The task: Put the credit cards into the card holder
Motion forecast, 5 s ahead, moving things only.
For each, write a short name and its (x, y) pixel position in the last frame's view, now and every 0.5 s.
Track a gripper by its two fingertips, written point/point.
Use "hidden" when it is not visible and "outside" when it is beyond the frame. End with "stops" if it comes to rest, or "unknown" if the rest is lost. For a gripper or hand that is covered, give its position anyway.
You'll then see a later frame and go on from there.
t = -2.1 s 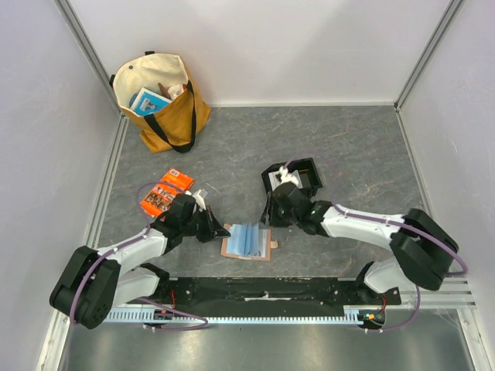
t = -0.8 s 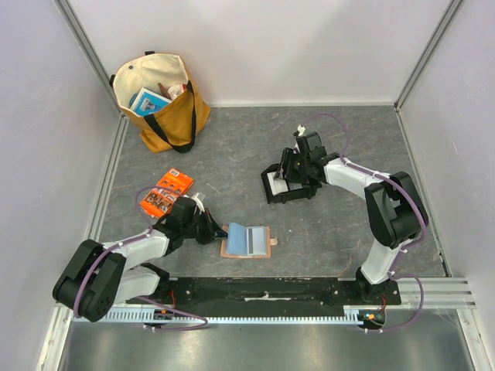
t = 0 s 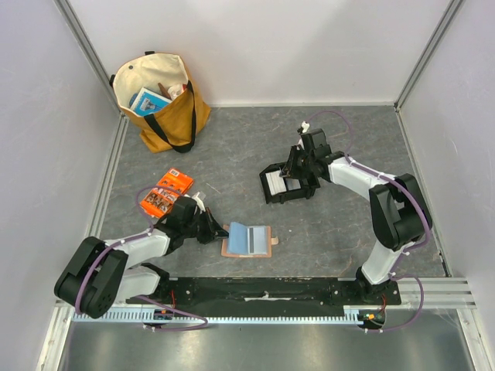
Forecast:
silver credit card: (292, 182) (292, 181) (292, 179) (280, 194) (264, 213) (253, 236) (254, 239) (251, 239) (245, 240) (244, 240) (240, 241)
robot's right gripper: (282, 175)/(282, 175) (287, 174)/(287, 174) (289, 179)/(290, 179) (295, 168)/(295, 168) (267, 209)/(267, 209) (255, 233)/(255, 233) (256, 237)/(256, 237) (252, 236)/(252, 236) (245, 238)/(246, 239) (251, 235)/(258, 236) (240, 239)/(246, 240)

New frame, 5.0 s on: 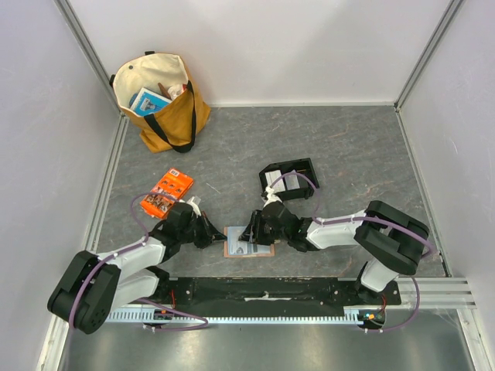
silver credit card: (292, 179) hidden (292, 179) (292, 179) (292, 179) (291, 180) (290, 180) (291, 175) (292, 170) (293, 164) hidden
robot's right gripper: (240, 239)/(246, 240) (248, 204)/(261, 204) (279, 174)/(296, 176) (274, 179)/(290, 181) (270, 181)/(284, 183) (273, 178)/(283, 179) (280, 177)/(282, 177) (287, 176)/(287, 176) (288, 181)/(288, 181) (293, 165)/(293, 165) (259, 209)/(259, 209)

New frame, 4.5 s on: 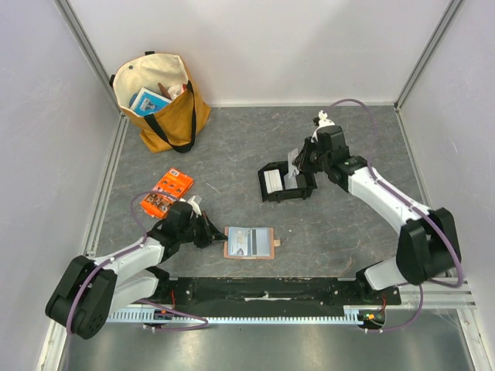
robot's right gripper: (294, 163)/(294, 163) (254, 214)/(254, 214) (241, 223)/(241, 223) (232, 223)/(232, 223) stops

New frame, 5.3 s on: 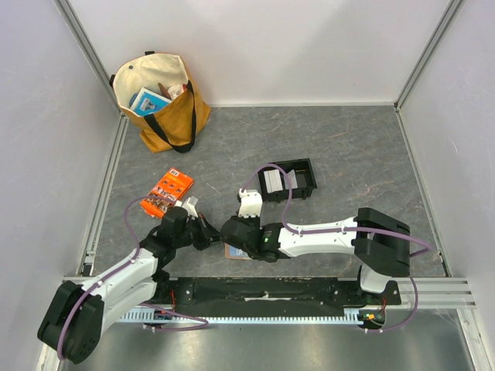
silver credit card: hidden hidden hidden (254, 234) (255, 239) (255, 241) (255, 243) (253, 243) (253, 242) (254, 243) (250, 244)
robot's right gripper: (239, 225)/(239, 225) (241, 223)/(241, 223) (249, 222)/(249, 222) (254, 232)/(254, 232) (253, 238)/(253, 238) (255, 240)/(255, 240) (252, 243)/(252, 243) (252, 241)/(252, 241) (250, 239)/(250, 239) (253, 244)/(253, 244) (247, 243)/(247, 243)

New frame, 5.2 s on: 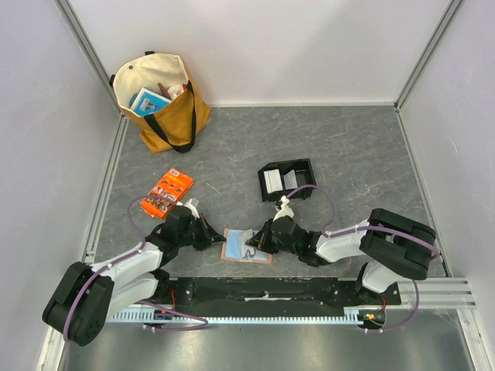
tan card holder with blue sleeves: (247, 247) (247, 245) (247, 246) (247, 246) (247, 246) (247, 246) (247, 241) (248, 240) (255, 241) stops
silver credit card: (248, 244) (248, 244) (247, 244) (245, 245) (240, 246) (238, 245) (237, 239) (239, 239) (247, 240) hidden hidden
robot's left gripper: (225, 239)/(225, 239) (223, 242)/(223, 242) (223, 243)/(223, 243) (223, 243)/(223, 243) (223, 243)/(223, 243) (223, 242)/(223, 242) (225, 233)/(225, 233) (227, 232)/(227, 232) (245, 231)/(245, 231) (256, 239)/(263, 238) (256, 233)/(265, 233)
robot's right gripper: (248, 242)/(248, 242) (247, 242)/(247, 242) (246, 241)/(250, 243) (245, 237)/(254, 237) (238, 240)/(246, 241) (236, 241)/(245, 241) (264, 232)/(278, 232) (278, 239)/(279, 239) stops

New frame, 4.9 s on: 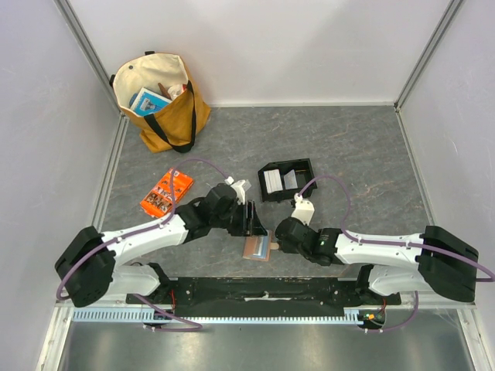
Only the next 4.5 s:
robot's left gripper: (257, 233)/(266, 233) (240, 225)/(244, 225) (236, 233)/(236, 233) (246, 240)/(246, 240) (252, 246)/(252, 246) (254, 247)/(254, 247) (255, 246)/(255, 246) (254, 246)/(254, 246) (253, 245)/(254, 245) (250, 244)/(257, 244)
robot's right gripper: (279, 240)/(279, 240) (280, 241)/(280, 241) (280, 241)/(280, 241) (278, 240)/(278, 240) (271, 238)/(271, 238) (259, 236)/(262, 236) (271, 223)/(271, 223) (272, 234)/(272, 234) (267, 237)/(267, 237) (272, 237)/(272, 237)

